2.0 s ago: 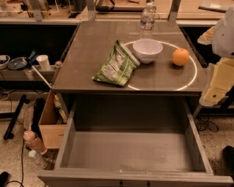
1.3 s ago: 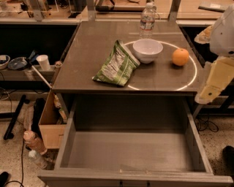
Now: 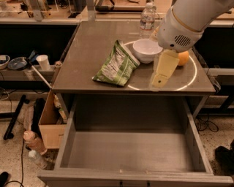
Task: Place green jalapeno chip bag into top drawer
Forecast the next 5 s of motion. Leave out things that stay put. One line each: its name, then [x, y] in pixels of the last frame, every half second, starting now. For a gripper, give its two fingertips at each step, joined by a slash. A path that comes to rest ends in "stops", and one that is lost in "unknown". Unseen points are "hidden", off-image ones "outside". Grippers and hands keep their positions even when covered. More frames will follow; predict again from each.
robot gripper with yellow fingers: [153, 89]/[150, 38] [153, 89]/[150, 38] [154, 92]/[151, 38] [138, 88]/[136, 37] [122, 84]/[121, 35] [115, 82]/[114, 34] [109, 81]/[107, 34] [112, 83]/[110, 36] [115, 87]/[112, 41] [115, 90]/[113, 47] [114, 90]/[113, 49]

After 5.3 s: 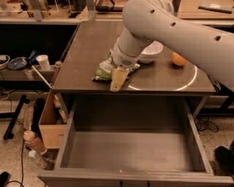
green jalapeno chip bag: [116, 68] [115, 69] [115, 69] [115, 69] [115, 68] [118, 67] [122, 70] [124, 82] [126, 96] [126, 109] [123, 121]
robot gripper with yellow fingers: [114, 90]/[113, 51] [113, 84]/[113, 60] [113, 81]/[113, 67] [113, 80]/[113, 67] [113, 79]/[113, 67] [117, 75]/[117, 64] [122, 78]/[121, 66] [127, 90]/[125, 78] [130, 103]/[127, 91] [129, 116]/[127, 103] [125, 128]/[123, 116]

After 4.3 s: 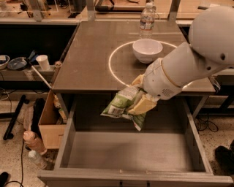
green jalapeno chip bag: [127, 105] [124, 117] [122, 127] [120, 133] [117, 137] [117, 140] [117, 144] [118, 147] [118, 148] [118, 148] [118, 145]
robot gripper with yellow fingers: [130, 112]/[128, 99] [126, 124]/[124, 112] [123, 133]/[122, 121] [120, 139]/[120, 128] [118, 142]/[118, 131] [117, 146]/[117, 135] [117, 150]/[117, 138] [117, 152]/[117, 141] [117, 153]/[117, 142] [117, 154]/[117, 143] [118, 151]/[117, 138]

